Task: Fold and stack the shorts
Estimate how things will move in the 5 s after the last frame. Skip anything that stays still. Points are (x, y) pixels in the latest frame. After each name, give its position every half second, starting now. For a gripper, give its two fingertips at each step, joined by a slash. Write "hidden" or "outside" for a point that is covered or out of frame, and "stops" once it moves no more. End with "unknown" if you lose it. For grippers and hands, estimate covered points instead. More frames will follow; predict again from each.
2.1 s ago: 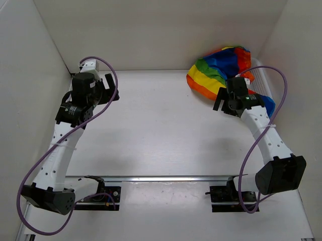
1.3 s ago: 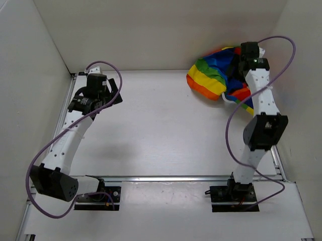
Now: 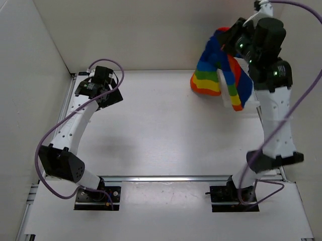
rainbow striped shorts: (222, 70) (185, 118) (176, 123) (177, 122) (180, 120) (185, 117) (198, 111) (200, 110) (191, 101) (163, 74) (177, 108)
robot's left gripper: (100, 108)/(116, 101) (93, 101)/(110, 93) (136, 141)/(151, 139) (124, 153)/(138, 147) (123, 151)/(137, 144) (134, 150)/(150, 145) (171, 150)/(187, 148) (184, 146)/(199, 143) (172, 131)/(172, 131) (131, 60)/(131, 60) (114, 137)/(128, 131)
robot's right gripper: (217, 36)/(217, 36) (169, 110)/(179, 109) (189, 121)/(197, 123) (152, 138)/(165, 142) (155, 137)/(155, 137) (184, 101)/(184, 101) (197, 100)/(197, 100) (202, 98)/(202, 98) (206, 95)/(206, 95) (203, 51)/(203, 51) (208, 107)/(217, 108)

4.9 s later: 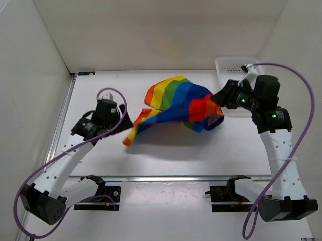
rainbow striped shorts: (177, 105) (178, 124) (178, 125) (178, 111) (173, 78) (168, 107) (167, 115) (167, 115) (167, 112) (167, 111) (168, 94)
robot's left gripper: (116, 129)/(132, 123) (121, 142)/(131, 136) (125, 159)/(135, 153) (134, 131)/(134, 131) (113, 65)/(113, 65) (111, 129)/(118, 124) (106, 139)/(116, 132) (119, 149)/(121, 148) (121, 134)/(121, 134) (121, 135)/(121, 135) (117, 118)/(117, 118)
robot's right gripper: (210, 97)/(217, 97) (213, 132)/(219, 135) (205, 155)/(215, 166) (209, 149)/(209, 149) (213, 55)/(213, 55) (199, 123)/(208, 127) (207, 127)/(217, 131) (203, 151)/(213, 158) (198, 137)/(206, 142) (192, 135)/(195, 137) (201, 106)/(201, 106)

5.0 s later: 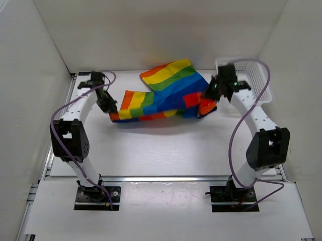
rainbow striped shorts: (168, 93) (180, 96) (184, 104) (184, 103) (184, 102) (184, 102) (183, 101) (177, 95) (164, 82) (167, 115) (167, 116)
robot's left gripper: (117, 112)/(117, 112) (104, 98)/(104, 98) (130, 126)/(132, 125) (142, 118)/(149, 115) (142, 114)/(151, 111) (140, 116)/(150, 113) (144, 117)/(144, 117) (129, 76)/(129, 76) (111, 78)/(111, 78) (116, 140)/(116, 140) (110, 145)/(122, 137)
robot's right gripper: (202, 97)/(202, 97) (214, 94)/(214, 94) (214, 131)/(214, 131) (215, 127)/(215, 127) (217, 125)/(217, 125) (218, 125)/(218, 125) (218, 124)/(218, 124) (218, 83)/(218, 83) (219, 85)/(219, 85) (205, 142)/(205, 142) (203, 150)/(213, 155)

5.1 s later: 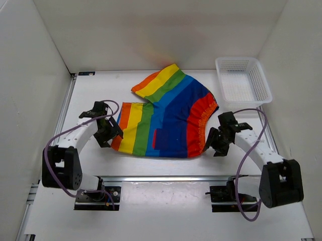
rainbow striped shorts: (167, 116) (167, 116) (169, 109) (171, 96) (155, 102) (144, 126) (150, 129) (153, 121) (156, 127) (160, 141) (161, 144)
robot's left gripper: (110, 146)/(122, 138) (112, 157)/(123, 148) (119, 149)/(119, 149) (116, 109)/(116, 109) (67, 79)/(67, 79) (68, 81)/(68, 81) (114, 71)/(114, 71) (113, 72)/(113, 72) (114, 100)/(114, 100) (125, 153)/(125, 153) (117, 170)/(133, 162)
robot's right gripper: (204, 150)/(214, 155) (200, 148)/(209, 154) (201, 150)/(204, 152) (209, 113)/(209, 113) (234, 93)/(234, 93) (234, 100)/(234, 100) (203, 101)/(203, 101) (198, 87)/(198, 87) (205, 103)/(205, 103) (214, 129)/(214, 129) (210, 135)/(224, 140)

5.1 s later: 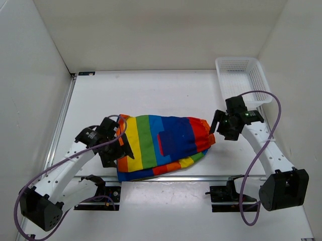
rainbow striped shorts: (161, 145) (160, 139) (160, 132) (159, 123) (158, 119) (158, 117) (157, 117) (157, 117) (158, 116) (156, 119) (154, 122)
robot's left gripper: (117, 165)/(133, 157) (123, 154)/(135, 148) (132, 141)/(143, 136) (117, 111)/(131, 105) (113, 130)/(125, 122) (121, 123)/(121, 123) (115, 126)/(125, 121) (121, 124)/(121, 124) (121, 121)/(121, 121) (117, 111)/(117, 111) (114, 144)/(120, 140)
robot's right gripper: (210, 133)/(225, 138) (199, 128)/(203, 129) (190, 139)/(197, 143) (188, 115)/(198, 120) (199, 128)/(209, 134) (202, 133)/(206, 136) (203, 133)/(203, 133) (204, 133)/(204, 133) (205, 131)/(205, 131) (206, 126)/(206, 126) (201, 134)/(204, 136)

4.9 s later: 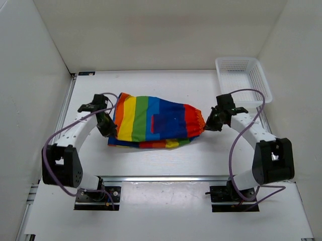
rainbow striped shorts: (154, 122) (152, 124) (152, 124) (152, 124) (165, 126) (173, 126) (169, 125) (158, 128) (154, 129) (152, 127) (152, 127)
robot's left gripper: (116, 136)/(116, 136) (104, 126)/(118, 117) (102, 132)/(112, 124) (109, 133)/(118, 126) (127, 142)/(137, 137) (121, 136)/(131, 130) (131, 132)/(131, 132) (131, 132)/(131, 132) (130, 132)/(130, 132) (124, 130)/(124, 130) (138, 107)/(138, 107)
robot's right gripper: (204, 128)/(204, 128) (196, 129)/(208, 134) (187, 128)/(196, 132) (196, 131)/(196, 131) (211, 128)/(211, 128) (217, 118)/(217, 118) (205, 108)/(205, 108) (156, 114)/(156, 114) (137, 120)/(144, 118) (151, 112)/(151, 112) (169, 113)/(169, 113)

